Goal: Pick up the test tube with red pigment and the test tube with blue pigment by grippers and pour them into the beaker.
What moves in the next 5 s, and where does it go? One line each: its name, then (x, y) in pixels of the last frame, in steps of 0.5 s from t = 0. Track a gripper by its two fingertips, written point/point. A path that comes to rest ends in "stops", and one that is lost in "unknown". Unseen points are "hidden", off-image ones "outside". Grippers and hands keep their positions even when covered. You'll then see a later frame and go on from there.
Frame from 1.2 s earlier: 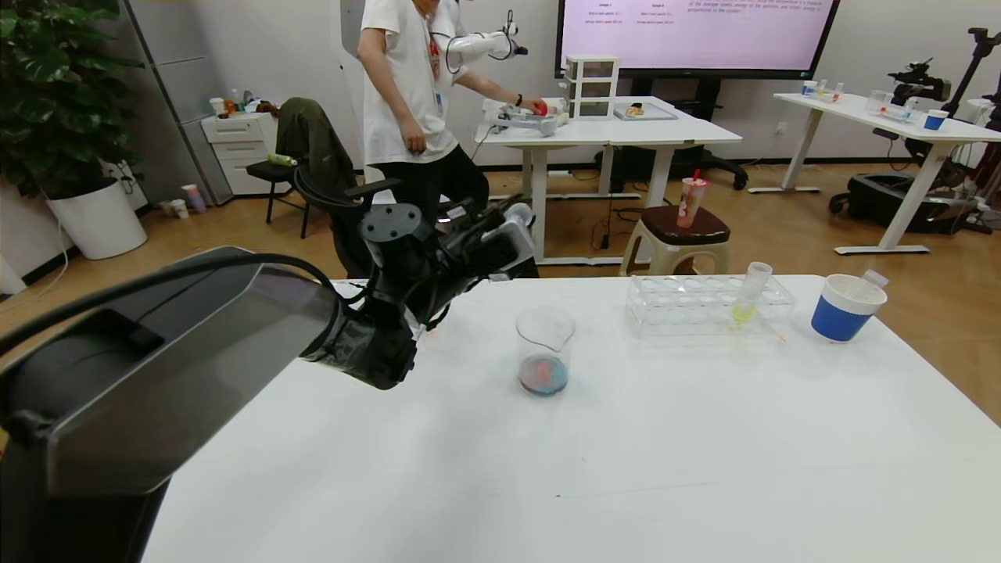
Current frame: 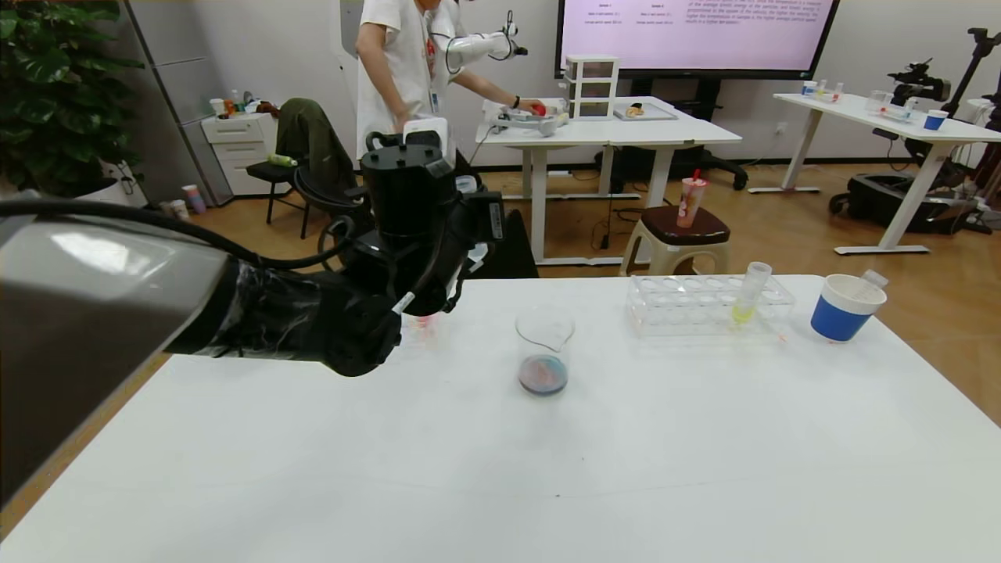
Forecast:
clear test tube: (466, 224) (324, 220) (200, 218) (201, 231) (218, 263) (225, 291) (233, 300) (237, 304) stops
robot's left gripper: (465, 189)/(485, 187) (333, 189)/(353, 187) (191, 195)/(213, 192) (190, 203)/(210, 200) (209, 235)/(226, 233) (216, 269)/(234, 266) (209, 272)/(244, 265) (193, 259)/(258, 246) (269, 200)/(335, 194) (239, 136)/(326, 138) (8, 134)/(152, 150)

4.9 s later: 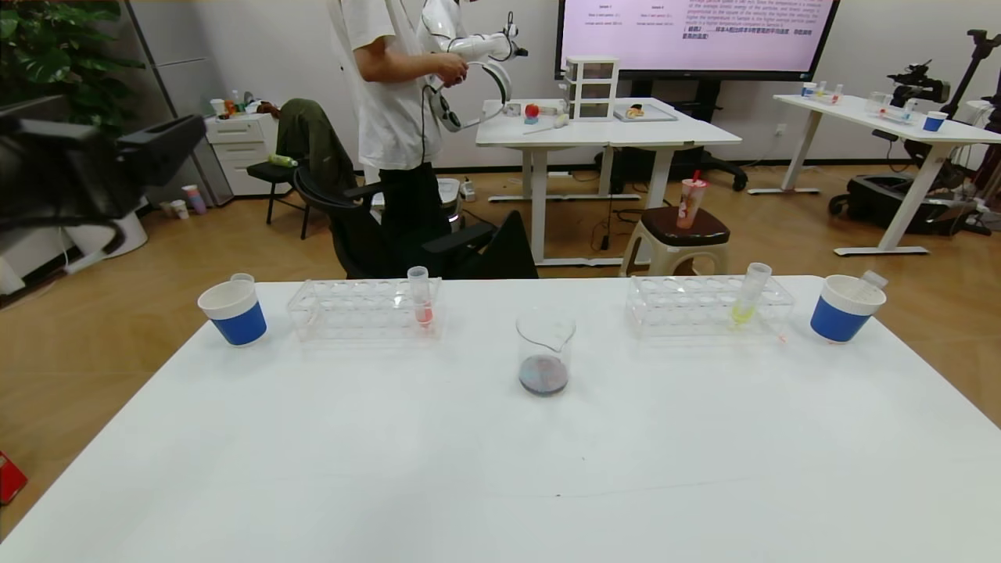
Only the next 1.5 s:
robot's left gripper: (86, 111)/(213, 124) outside outside outside

